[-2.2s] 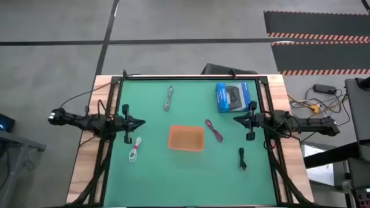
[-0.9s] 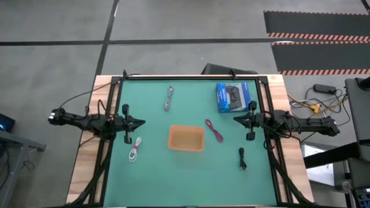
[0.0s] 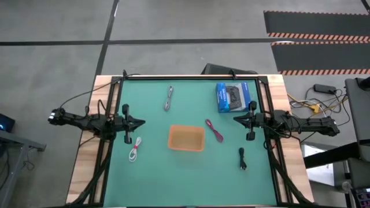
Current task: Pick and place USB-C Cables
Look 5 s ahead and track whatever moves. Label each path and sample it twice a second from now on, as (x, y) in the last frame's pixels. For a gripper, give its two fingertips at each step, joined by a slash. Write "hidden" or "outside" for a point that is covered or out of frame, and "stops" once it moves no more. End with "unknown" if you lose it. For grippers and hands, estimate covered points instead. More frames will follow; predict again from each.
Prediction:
robot's left gripper: (146, 123)/(146, 123) (140, 116)/(140, 116) (138, 112)/(138, 112) (146, 109)/(146, 109) (160, 115)/(160, 115) (148, 139)/(148, 139) (137, 147)/(137, 147) (134, 145)/(138, 147) (133, 144)/(139, 148) (133, 144)/(138, 147) (136, 145)/(137, 147)
robot's right gripper: (233, 120)/(233, 120) (233, 117)/(233, 117) (234, 117)/(234, 117) (237, 113)/(237, 113) stops

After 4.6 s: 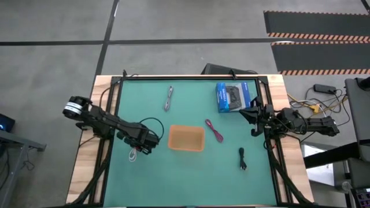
white coiled cable with red tie: (135, 149) (134, 149) (134, 149) (135, 147) (150, 147) (167, 145) hidden hidden hidden hidden hidden
robot's left gripper: (133, 144)/(138, 147) (136, 146)/(137, 146) (136, 146)/(136, 146) (139, 144)/(139, 145) (151, 145)/(151, 145) (172, 146)/(172, 146) (188, 141)/(187, 141) (196, 135)/(196, 136) (193, 135)/(193, 135) (190, 135)/(190, 135) (190, 134)/(190, 135)

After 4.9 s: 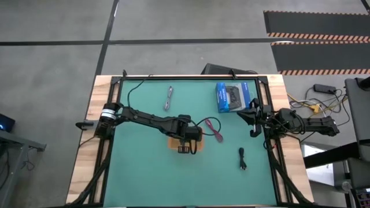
robot's left gripper: (189, 135)/(189, 135) (192, 134)/(192, 135) (190, 135)/(190, 135) (189, 135)/(189, 136) (189, 135)/(189, 136) (190, 134)/(190, 136) (190, 133)/(190, 136) (190, 133)/(190, 136) (189, 133)/(190, 138) (190, 125)/(191, 133) (178, 114)/(180, 122)

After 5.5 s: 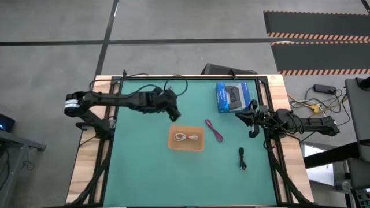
grey coiled cable: (168, 98) (168, 98) (168, 98) (168, 98) (168, 98) (168, 98) (169, 97) (169, 94) (184, 93) (195, 108) (196, 118)
robot's left gripper: (172, 100)/(177, 105) (167, 93)/(172, 96) (165, 93)/(171, 96) (166, 95)/(171, 98) (166, 95)/(172, 97) (166, 96)/(171, 99) (168, 97)/(171, 98) (171, 94)/(172, 95) (185, 92)/(186, 92) (195, 108)/(195, 109) (196, 119)/(196, 119)

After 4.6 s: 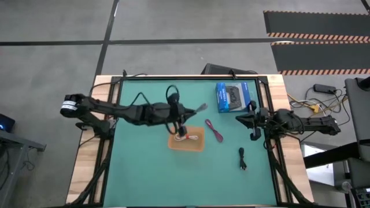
grey coiled cable: (197, 112) (195, 119) (195, 122) (190, 123) (186, 124) (185, 123) (183, 121) (184, 120) (184, 119) (185, 120) (186, 122)
robot's left gripper: (196, 112)/(196, 113) (196, 119)/(196, 120) (196, 122)/(196, 123) (192, 124)/(192, 125) (186, 125)/(186, 126) (184, 124)/(184, 125) (184, 120)/(184, 121) (185, 118)/(185, 119) (185, 119)/(185, 120) (184, 117)/(185, 124) (175, 115)/(175, 125)
robot's right gripper: (234, 119)/(234, 119) (236, 116)/(236, 116) (225, 114)/(225, 114) (210, 117)/(210, 117) (196, 120)/(196, 120) (191, 123)/(191, 121) (190, 122)/(190, 113) (183, 122)/(182, 111) (179, 118)/(179, 116) (179, 119)/(179, 119) (182, 121)/(182, 120)

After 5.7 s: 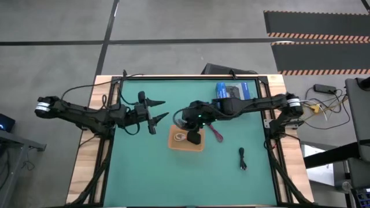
grey coiled cable: (187, 126) (188, 133) (188, 136) (187, 139) (186, 143) (186, 146) stops
robot's right gripper: (182, 127)/(182, 127) (180, 133)/(180, 133) (181, 136)/(181, 136) (180, 138)/(180, 138) (179, 140)/(179, 137) (178, 140)/(179, 136) (183, 140)/(183, 136) (191, 137)/(192, 133) (204, 133)/(205, 129) (211, 133)/(212, 130) (211, 134)/(213, 131)

